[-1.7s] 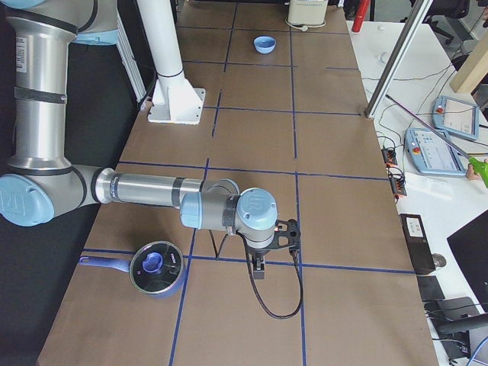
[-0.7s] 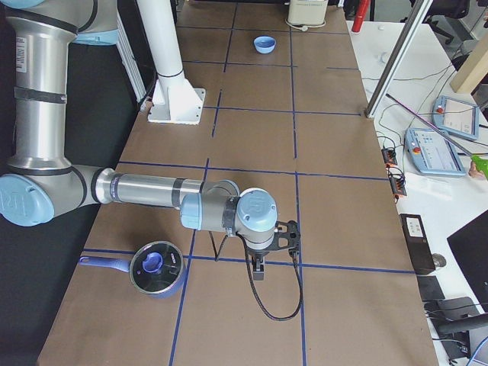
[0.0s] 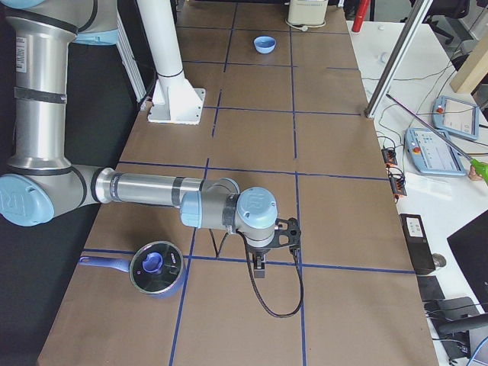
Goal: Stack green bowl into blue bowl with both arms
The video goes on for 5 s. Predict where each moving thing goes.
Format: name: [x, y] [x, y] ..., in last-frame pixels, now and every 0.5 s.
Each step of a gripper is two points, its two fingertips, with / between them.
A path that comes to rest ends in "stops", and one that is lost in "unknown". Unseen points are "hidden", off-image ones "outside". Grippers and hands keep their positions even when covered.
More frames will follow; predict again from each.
blue bowl: [265, 44] [265, 44] [265, 44] [265, 44] [264, 45] [265, 48] [272, 59] [268, 86] [265, 96] [262, 101] [260, 103]
robot's left gripper: outside/[270, 2] [268, 14]/[269, 18] [261, 34]/[263, 39] [260, 41]/[262, 46] [261, 45]/[261, 46] [261, 45]/[262, 45] [266, 58]/[266, 58] [261, 86]/[261, 86] [258, 97]/[258, 97] stops

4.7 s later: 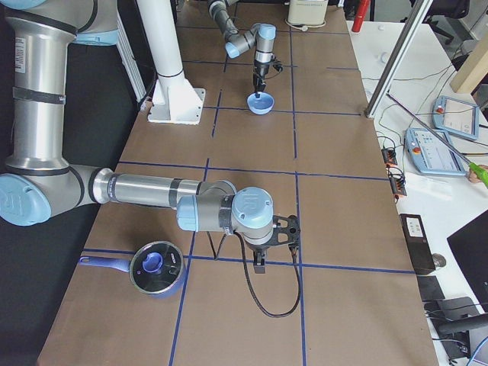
green bowl: hidden hidden hidden hidden [255, 205] [255, 205] [258, 194] [261, 178] [271, 149] [278, 113] [267, 96]
robot's left gripper: [255, 98]/[256, 99] [258, 88]/[263, 94] [260, 67]/[264, 74] [265, 51]/[269, 59] [266, 48]/[271, 55] [266, 48]/[271, 55] [266, 48]/[271, 55] [266, 48]/[271, 55] [266, 46]/[270, 53] [268, 42]/[271, 49] [270, 35]/[272, 43]
robot's right gripper: [262, 236]/[262, 265] [262, 235]/[262, 264] [264, 226]/[264, 253] [261, 206]/[260, 230] [253, 204]/[251, 226] [248, 211]/[246, 231] [247, 214]/[247, 225] [252, 208]/[252, 209] [268, 169]/[268, 170] [276, 126]/[276, 127] [263, 101]/[262, 102]

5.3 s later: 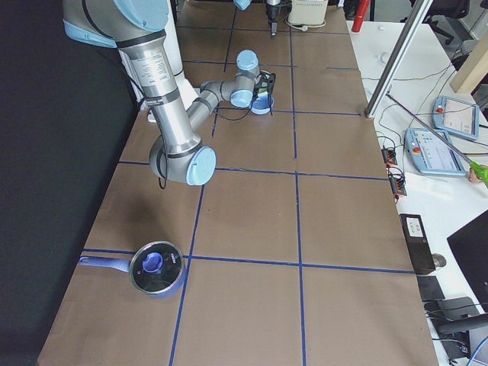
green bowl: [260, 85] [260, 89] [260, 93] [260, 97] stops
robot's left gripper: [269, 34]/[271, 42] [269, 34]/[271, 41] [269, 34]/[271, 41] [269, 34]/[271, 41] [269, 34]/[271, 41] [271, 27]/[273, 35] [273, 11]/[273, 17] [273, 0]/[273, 5] outside/[270, 2] stops
robot's right gripper: [256, 97]/[256, 98] [256, 99]/[255, 100] [257, 101]/[257, 102] [258, 100]/[257, 106] [264, 95]/[260, 111] [274, 101]/[272, 116] [281, 125]/[284, 141] [274, 173]/[281, 194] [265, 201]/[270, 225] [265, 220]/[269, 246] [263, 229]/[264, 256]

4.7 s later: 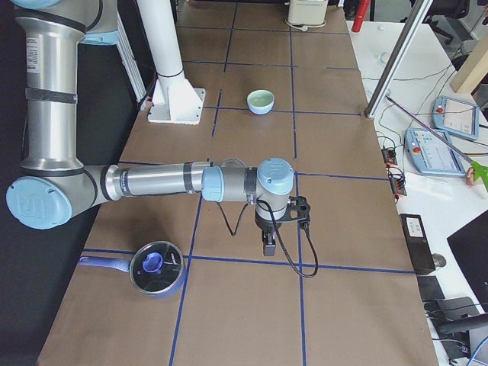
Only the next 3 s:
robot's right gripper: [264, 226]/[267, 252] [262, 231]/[262, 258] [258, 235]/[258, 263] [257, 240]/[257, 268] [260, 246]/[260, 274] stops

